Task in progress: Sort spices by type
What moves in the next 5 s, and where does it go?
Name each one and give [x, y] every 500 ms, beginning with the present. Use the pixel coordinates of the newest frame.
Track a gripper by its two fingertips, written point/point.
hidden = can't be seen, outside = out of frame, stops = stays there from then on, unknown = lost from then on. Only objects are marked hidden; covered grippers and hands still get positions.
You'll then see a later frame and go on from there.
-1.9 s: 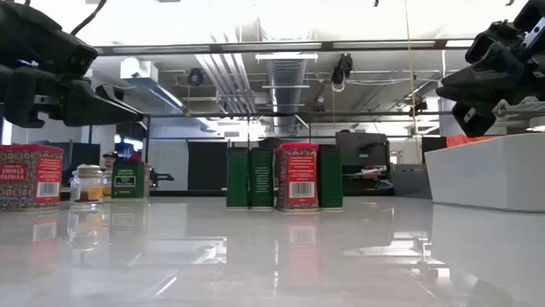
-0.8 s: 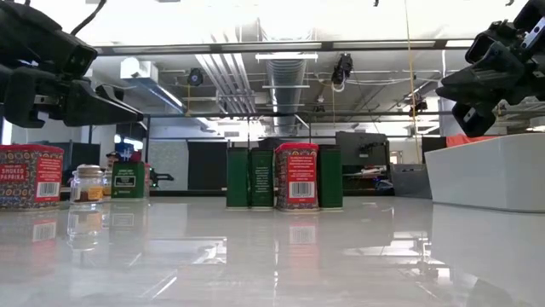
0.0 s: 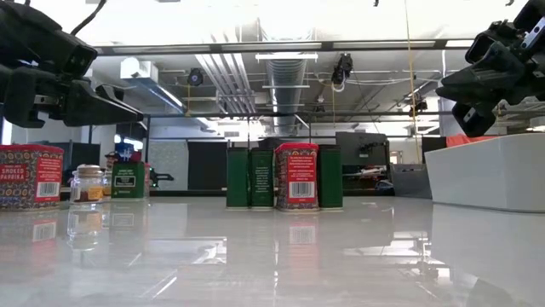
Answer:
green spice tin: [238, 178] [238, 178] [238, 178] [238, 178] [238, 178] [238, 178] [238, 178] [238, 178] [238, 178] [238, 178] [242, 166]
robot's left gripper: [140, 120]/[135, 121] [140, 120]/[135, 120] [147, 103]/[143, 104] [154, 86]/[153, 79] [162, 70]/[161, 62] [187, 93]/[188, 75] [230, 114]/[235, 107] [254, 113]/[254, 103] [251, 133]/[253, 123] [250, 160]/[247, 159] [245, 173]/[241, 175]

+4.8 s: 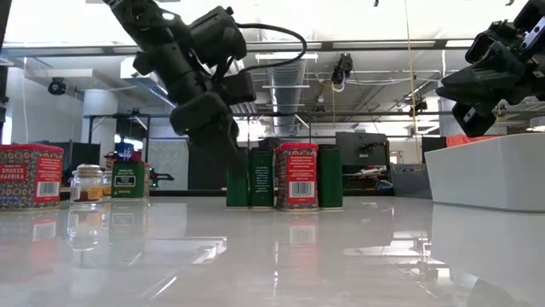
green spice tin: [238, 178] [249, 148] [261, 118] [295, 123] [345, 151] [370, 166] [369, 176] [375, 177] stops
robot's left gripper: [245, 173]/[240, 175] [247, 170]/[245, 172] [252, 109]/[253, 108] [305, 125]/[313, 122] [347, 145]/[358, 143] [364, 162]/[376, 162] [362, 165]/[376, 165] [363, 146]/[375, 146] [329, 104]/[336, 96] [260, 75]/[253, 53] [230, 83]/[219, 59]
robot's right gripper: [444, 99]/[441, 104] [444, 99]/[441, 104] [444, 99]/[441, 104] [444, 99]/[441, 104] [444, 99]/[441, 104] [444, 98]/[441, 104] [443, 98]/[441, 104] [423, 88]/[421, 94] [383, 76]/[379, 85] [367, 109]/[358, 110] [369, 134]/[359, 136]

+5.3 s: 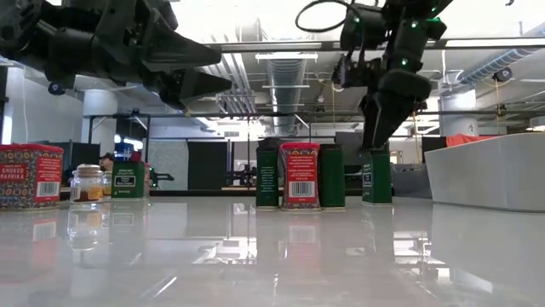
green spice tin: [376, 177] [376, 177] [376, 177] [378, 164] [431, 111] [468, 140] hidden hidden hidden hidden hidden
robot's left gripper: [230, 84]/[219, 60] [231, 85]/[222, 62] [231, 85]/[224, 63] [231, 85]/[225, 61] [232, 82]/[228, 59] [232, 77]/[231, 57] [232, 77]/[231, 56] [232, 78]/[231, 57] [231, 79]/[231, 57] [231, 80]/[231, 59] [231, 82]/[231, 62]
robot's right gripper: [375, 150]/[364, 151] [384, 171]/[368, 171] [378, 170]/[365, 169] [378, 161]/[366, 162] [434, 90]/[421, 95] [475, 132]/[455, 131] [469, 160]/[445, 155] [468, 167]/[442, 162] [468, 167]/[441, 160] [452, 140]/[429, 138] [416, 99]/[402, 105]

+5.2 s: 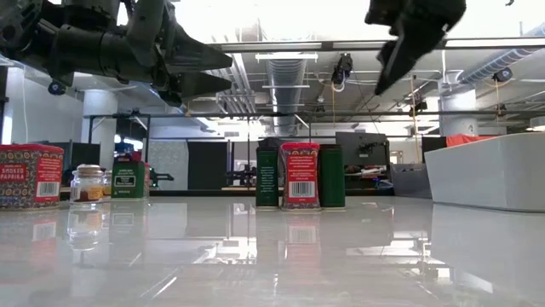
green spice tin: [332, 178] [332, 178] [332, 178] [332, 178] [332, 178] [343, 168] [394, 115] [447, 77] [489, 104] [490, 142] hidden
robot's left gripper: [231, 83]/[231, 63] [229, 91]/[228, 71] [226, 100]/[225, 83] [226, 101]/[225, 84] [226, 101]/[225, 84] [226, 102]/[225, 83] [225, 105]/[224, 86] [227, 100]/[226, 81] [229, 94]/[227, 77] [231, 86]/[229, 69] [232, 79]/[230, 63]
robot's right gripper: [384, 79]/[373, 94] [340, 98]/[332, 111] [325, 141]/[318, 146] [333, 167]/[322, 166] [329, 166]/[318, 164] [326, 164]/[318, 162] [368, 98]/[355, 104] [458, 51]/[440, 62] [504, 96]/[477, 100] [495, 135]/[467, 133] [500, 150]/[472, 151]

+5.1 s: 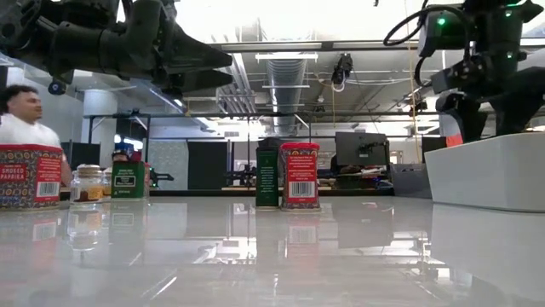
robot's left gripper: [232, 78]/[231, 62] [232, 79]/[230, 63] [232, 79]/[230, 63] [232, 79]/[230, 63] [233, 69]/[220, 48] [233, 65]/[216, 42] [233, 66]/[216, 43] [229, 51]/[212, 26] [215, 23]/outside [215, 26]/outside [216, 28]/outside
robot's right gripper: [501, 152]/[472, 153] [500, 155]/[471, 156] [497, 155]/[465, 155] [517, 129]/[483, 133] [522, 146]/[498, 148] [519, 154]/[501, 156] [515, 151]/[498, 153] [516, 150]/[504, 152] [519, 153]/[506, 156] [506, 145]/[496, 150] [501, 126]/[489, 131]

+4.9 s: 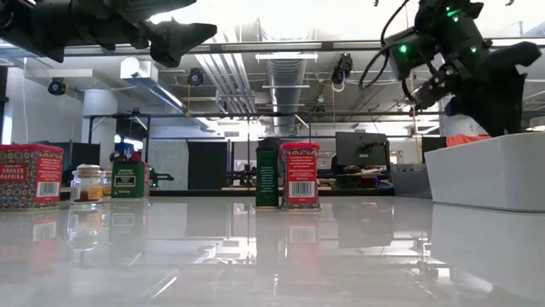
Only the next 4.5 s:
green spice tin: [267, 178] [267, 178] [267, 178] [267, 178] [267, 178] [267, 178] [267, 159] [335, 109] [436, 70] [489, 115]
robot's left gripper: [215, 27]/outside [214, 54]/[192, 16] [200, 98]/[185, 62] [195, 96]/[175, 59] [194, 97]/[175, 61] [194, 97]/[175, 61] [194, 97]/[175, 61] [198, 86]/[179, 46] [203, 88]/[187, 52] [210, 78]/[193, 48]
robot's right gripper: [516, 132]/[503, 139] [369, 81]/[368, 90] [296, 77]/[298, 89] [260, 123]/[263, 128] [260, 154]/[263, 155] [261, 164]/[263, 162] [263, 161]/[264, 160] [303, 58]/[297, 66] [458, 45]/[439, 54] [514, 101]/[482, 103]

